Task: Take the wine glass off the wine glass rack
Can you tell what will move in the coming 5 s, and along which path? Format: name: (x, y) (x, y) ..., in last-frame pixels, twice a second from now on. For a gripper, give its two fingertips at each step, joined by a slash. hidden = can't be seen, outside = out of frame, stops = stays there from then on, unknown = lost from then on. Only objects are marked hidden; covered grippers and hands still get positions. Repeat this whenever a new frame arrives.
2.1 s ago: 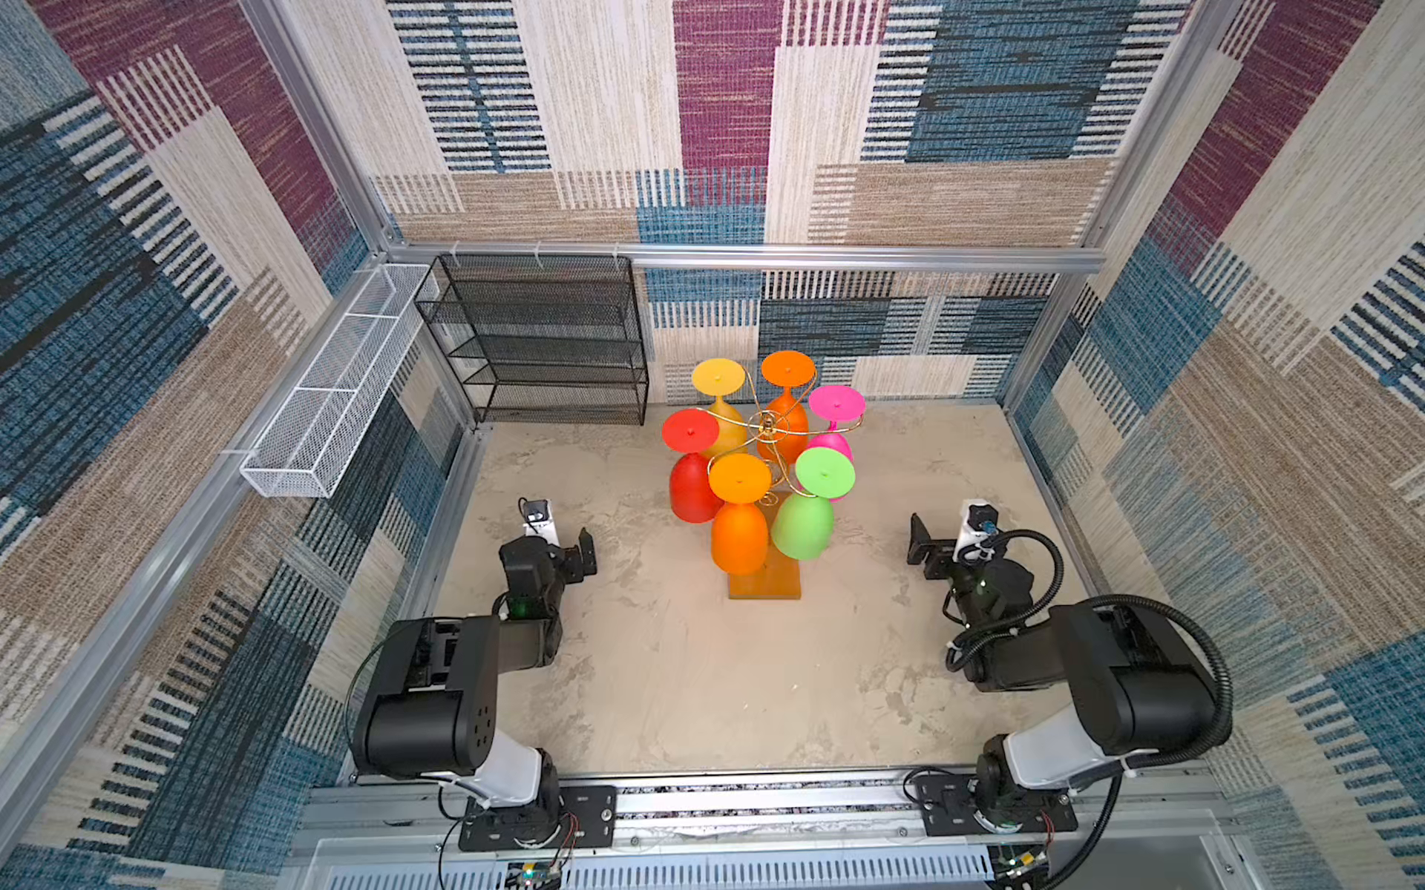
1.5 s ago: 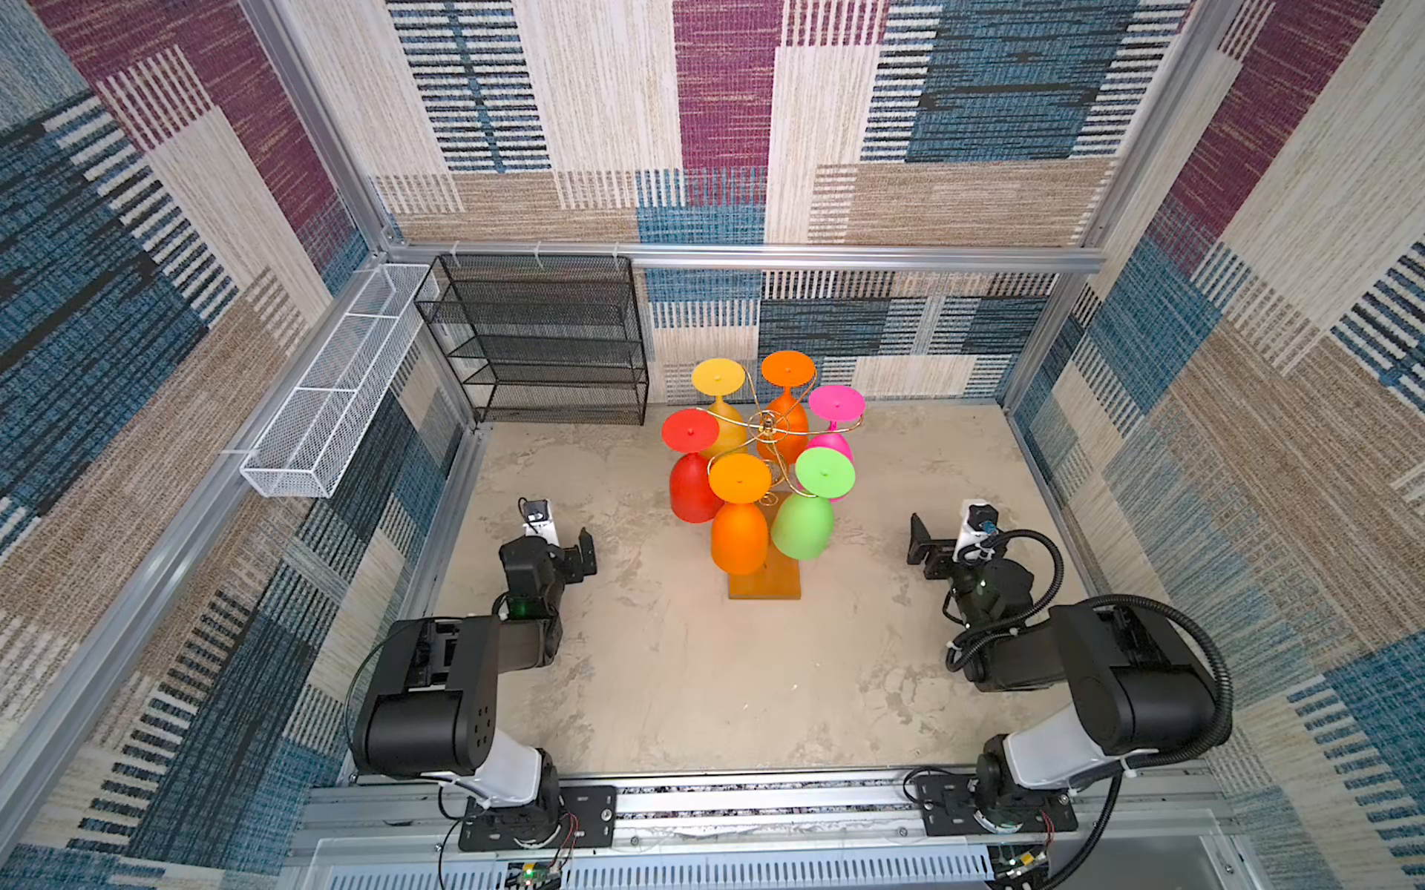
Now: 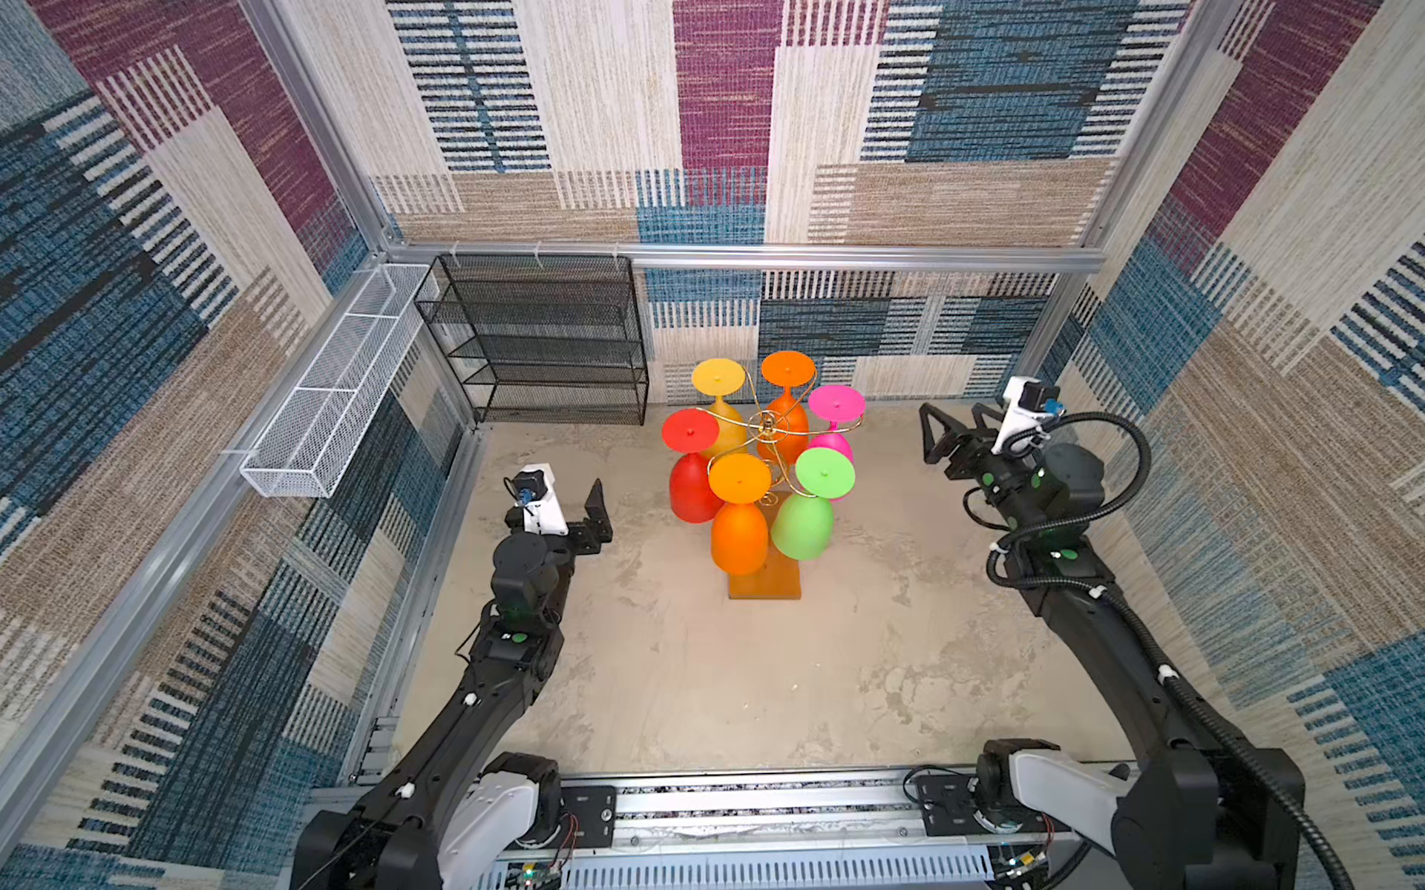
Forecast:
orange wine glass: (784, 418) (784, 418) (784, 418) (784, 418) (784, 418) (786, 417) (794, 413) (798, 407) (803, 394) (808, 388) (817, 388)
robot's left gripper: (545, 487)/(598, 483) (585, 500)/(633, 498) (591, 508)/(638, 507) stops
robot's right gripper: (925, 407)/(973, 407) (887, 332)/(904, 339) (815, 339)/(830, 347) (796, 351)/(811, 358) (798, 352)/(812, 358) (797, 356)/(810, 361) (794, 360)/(804, 364) (796, 361)/(801, 363) (800, 357)/(801, 357) (808, 355)/(809, 355) (825, 352)/(826, 353)

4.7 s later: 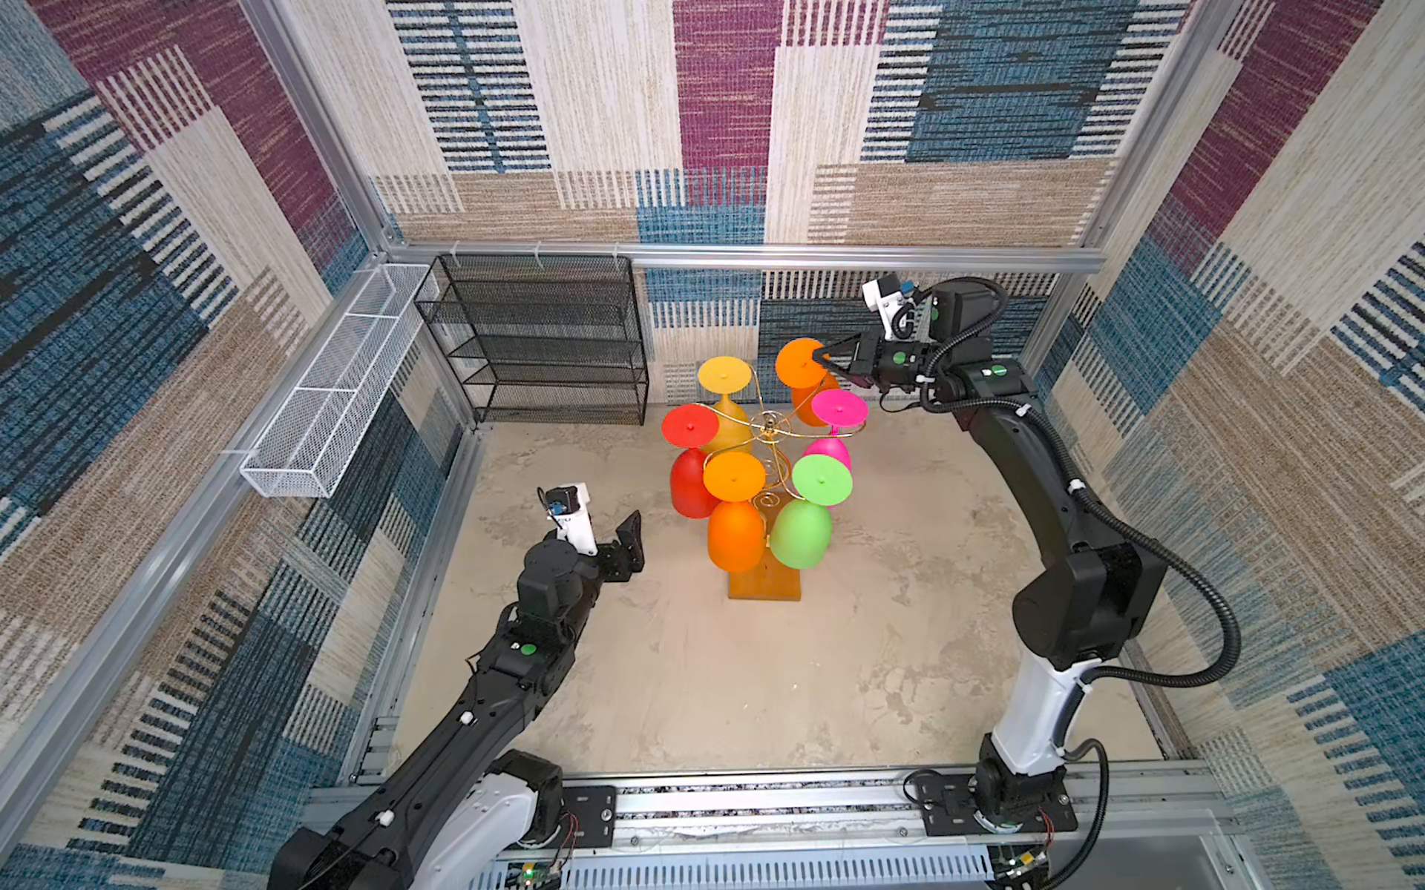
orange wine glass: (813, 387) (819, 389) (815, 396) (797, 388) (783, 375) (806, 343) (874, 309) (852, 348) (808, 388) (792, 396) (786, 395)
robot's left gripper: (591, 517)/(638, 515) (591, 519)/(638, 516) (591, 520)/(638, 518) (591, 521)/(638, 518) (591, 522)/(637, 519) (588, 521)/(635, 519) (588, 491)/(636, 492) (662, 416)/(697, 441) (729, 393)/(737, 432) (739, 390)/(739, 424) (743, 397)/(742, 427)
robot's right gripper: (815, 354)/(816, 354) (828, 355)/(829, 355) (824, 363)/(824, 364) (803, 363)/(803, 364) (790, 339)/(791, 340) (812, 307)/(813, 308) (904, 291)/(904, 291) (917, 372)/(917, 371) (880, 426)/(879, 425) (867, 402)/(865, 401) (862, 398)/(860, 398)

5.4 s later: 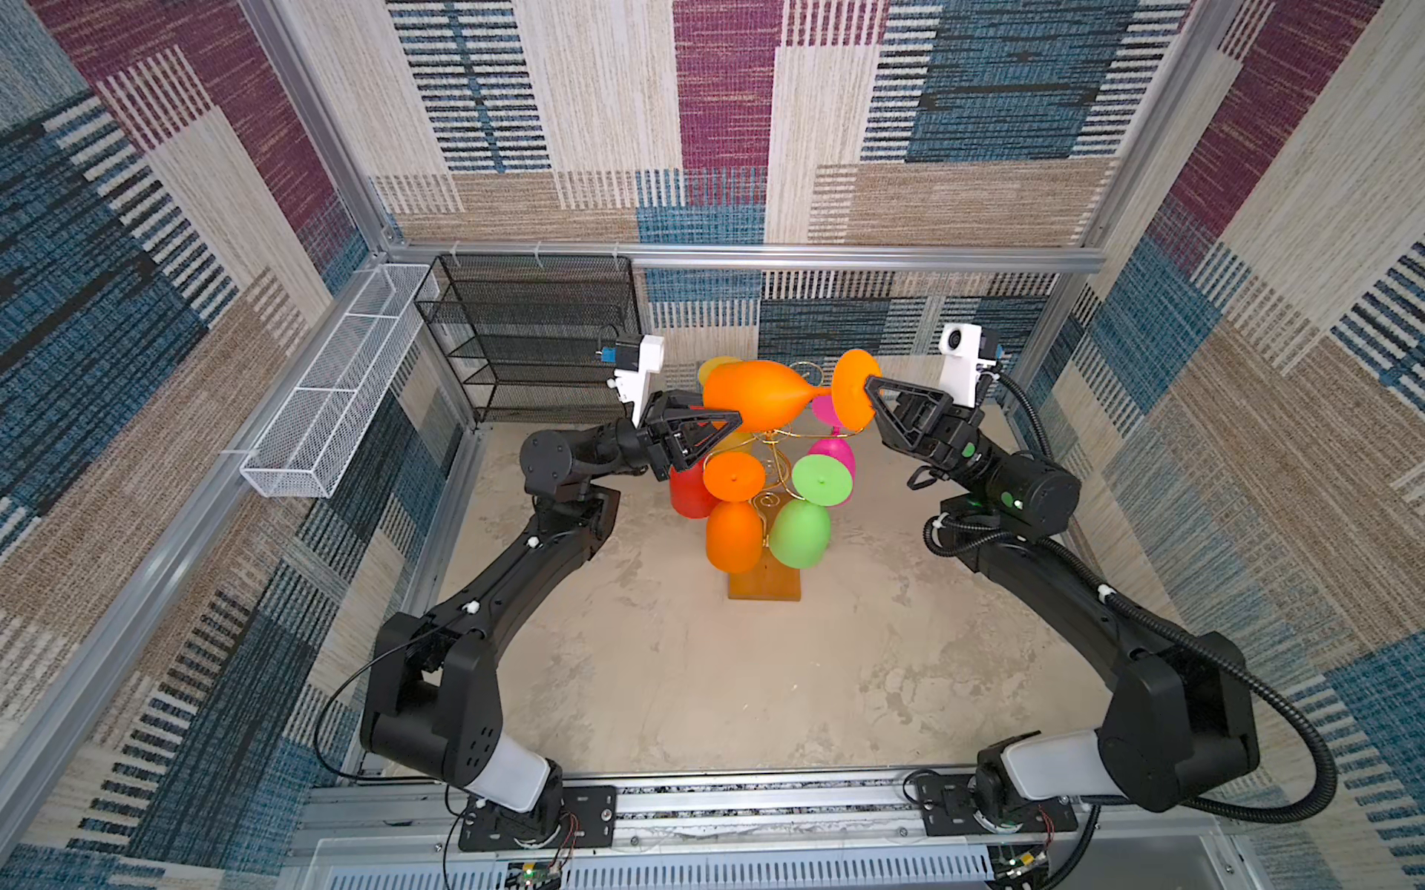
orange wine glass: (781, 394) (775, 399) (778, 403) (801, 432) (812, 504) (793, 575) (775, 645) (765, 651) stops
robot's left gripper: (743, 408)/(742, 420) (736, 437)/(736, 439) (738, 429)/(738, 431) (774, 446)/(774, 448) (799, 561)/(800, 563) (793, 643)/(793, 646) (773, 663)/(773, 665) (769, 678)/(770, 680) (766, 669)/(768, 686) (767, 619)/(773, 651) (734, 577)/(749, 626)
robot's right gripper: (863, 386)/(861, 386) (879, 399)/(867, 392) (888, 377)/(898, 356) (927, 371)/(967, 373) (956, 375)/(1007, 393) (949, 386)/(1000, 405) (942, 391)/(991, 409) (941, 396)/(988, 413) (941, 398)/(989, 416) (929, 403)/(971, 417) (890, 407)/(911, 418)

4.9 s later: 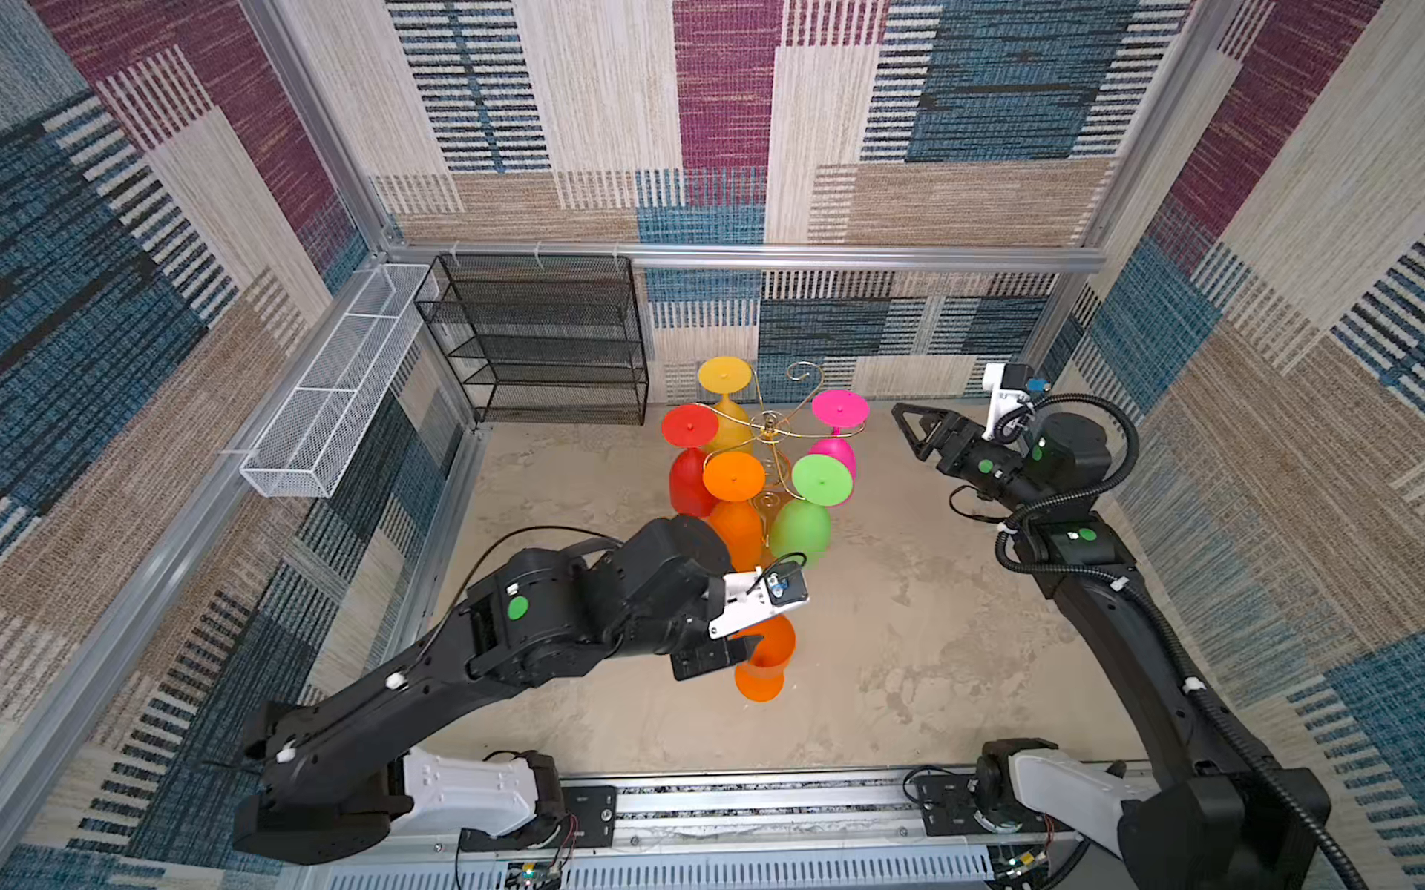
robot's left gripper: (747, 592)/(758, 638) (674, 494)/(727, 547) (633, 475)/(699, 513) (616, 473)/(685, 507) (620, 474)/(688, 509) (619, 475)/(687, 510) (615, 479)/(683, 513) (618, 480)/(685, 515) (624, 481)/(690, 517) (630, 481)/(695, 517) (639, 480)/(704, 517)
robot's right gripper: (897, 408)/(922, 419) (877, 406)/(887, 416) (861, 396)/(867, 402) (850, 394)/(856, 398) (849, 395)/(853, 398) (849, 396)/(850, 397) (854, 389)/(854, 389) (862, 388)/(862, 388) (876, 390)/(877, 391) (878, 402)/(878, 403) (848, 405)/(848, 406)

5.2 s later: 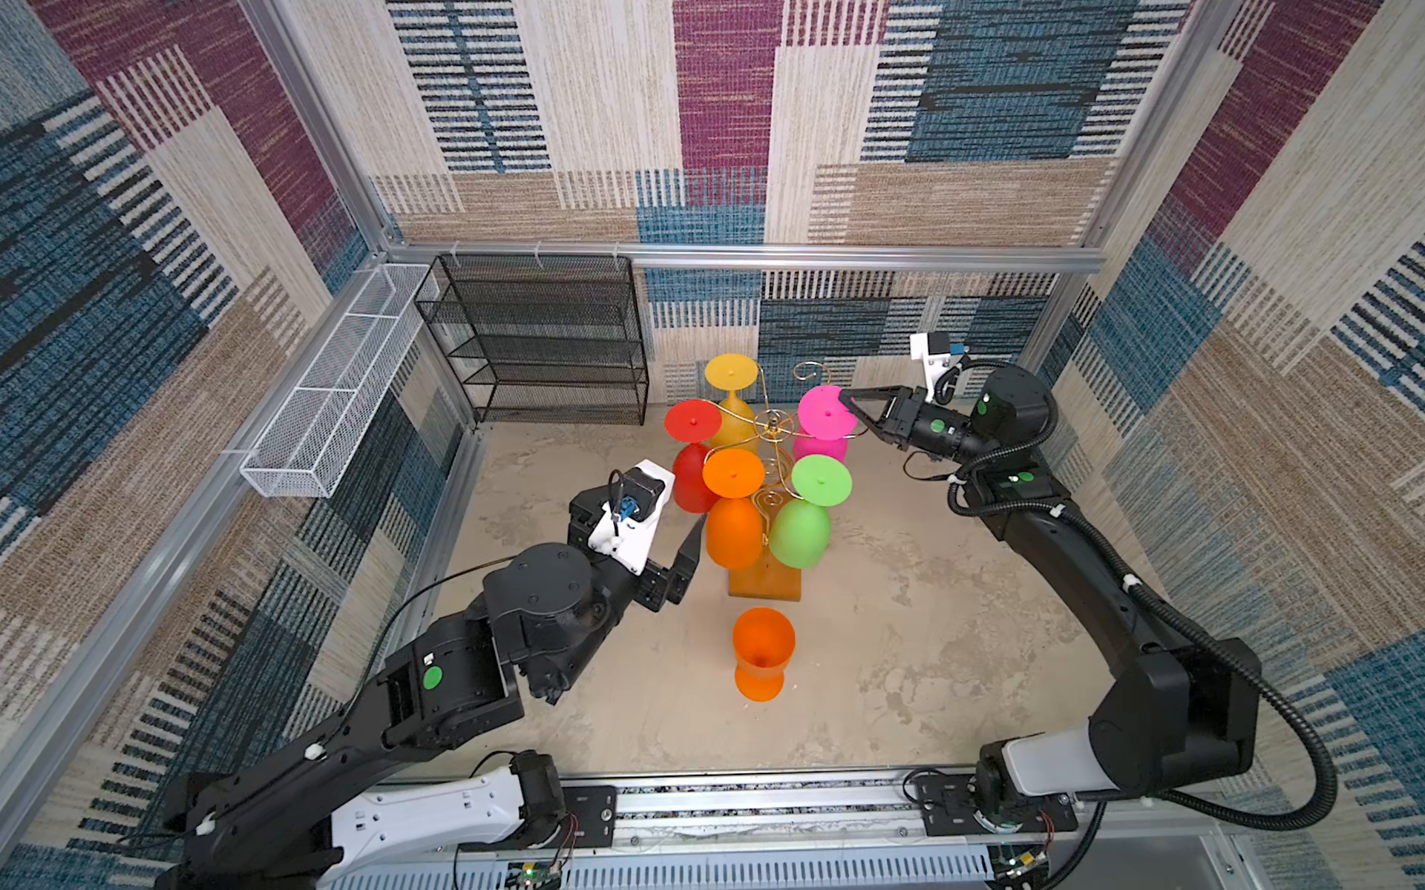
pink wine glass: (822, 436) (844, 415) (897, 390) (914, 377) (839, 389) (814, 402) (789, 409) (773, 413) (769, 417) (762, 420) (779, 421)
robot's left gripper: (638, 480)/(703, 516) (639, 480)/(703, 516) (643, 485)/(706, 522) (687, 450)/(741, 486) (736, 418)/(759, 458) (710, 395)/(719, 424) (722, 394)/(719, 423) (729, 407)/(726, 423) (722, 429)/(721, 434) (715, 444)/(714, 446) (726, 442)/(726, 444)
robot's right gripper: (842, 395)/(843, 395) (846, 369)/(846, 370) (915, 359)/(916, 359) (994, 352)/(995, 352) (917, 387)/(915, 386) (900, 407)/(898, 405) (871, 402)/(869, 401) (853, 398)/(851, 397) (869, 391)/(857, 385) (881, 392)/(864, 375) (949, 365)/(973, 364)

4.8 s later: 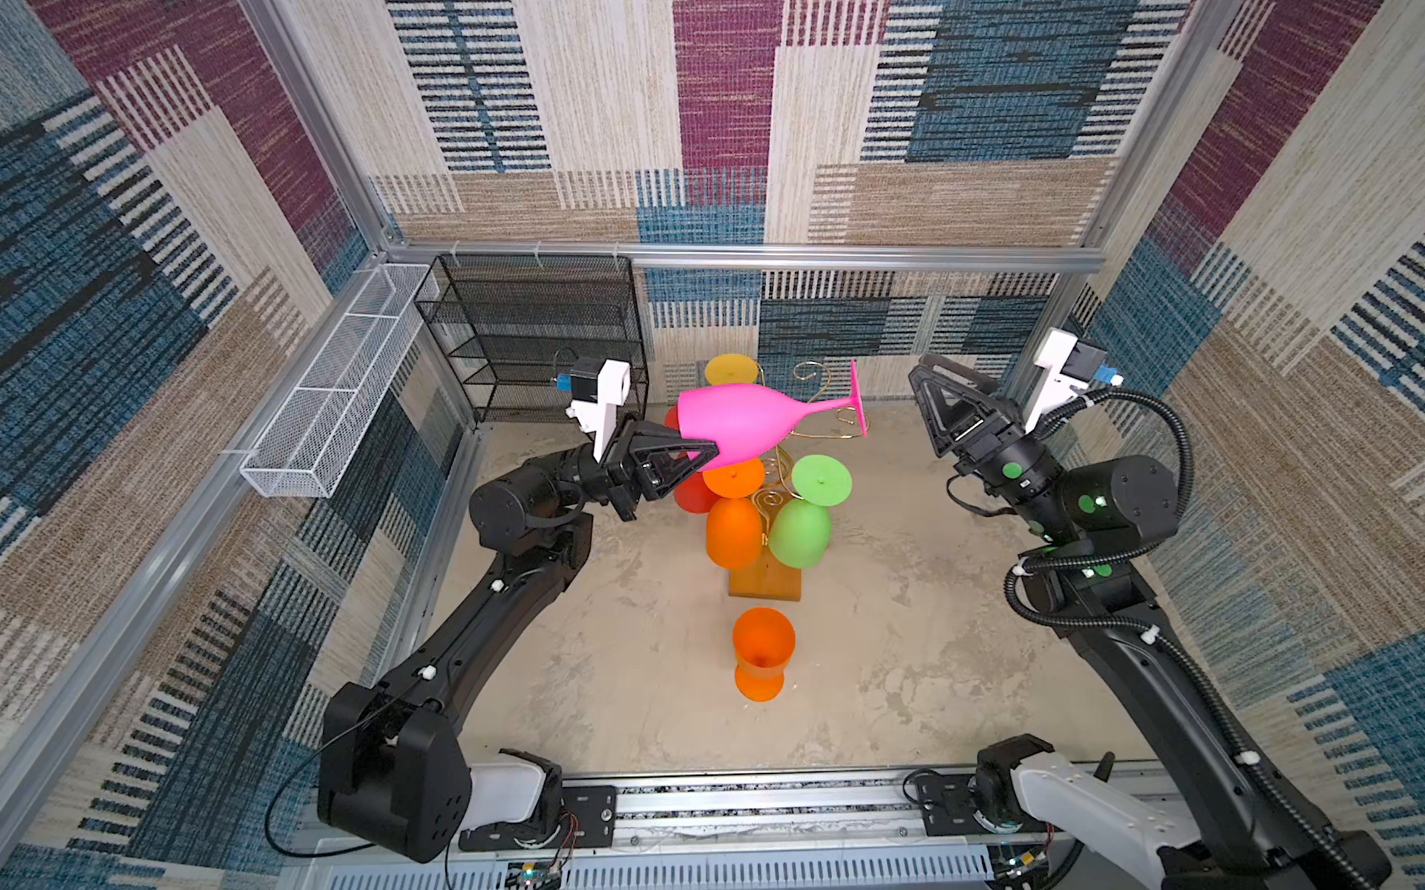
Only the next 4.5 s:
pink wine glass: (759, 418) (808, 425) (864, 523) hidden hidden (835, 652) stops
robot's left gripper: (717, 446)/(716, 448) (765, 452)/(765, 455) (832, 551)/(833, 554) (855, 638)/(856, 640) (851, 666)/(851, 669) (841, 684)/(841, 687) (844, 660)/(846, 697) (839, 605)/(845, 654) (719, 508)/(755, 555) (655, 461)/(707, 490)
robot's right gripper: (916, 370)/(924, 357) (974, 375)/(1007, 384) (996, 367)/(1043, 388) (1003, 371)/(1055, 393) (993, 384)/(1042, 405) (990, 390)/(1038, 410) (988, 392)/(1036, 412) (943, 428)/(977, 439) (898, 460)/(906, 465) (871, 480)/(874, 482)

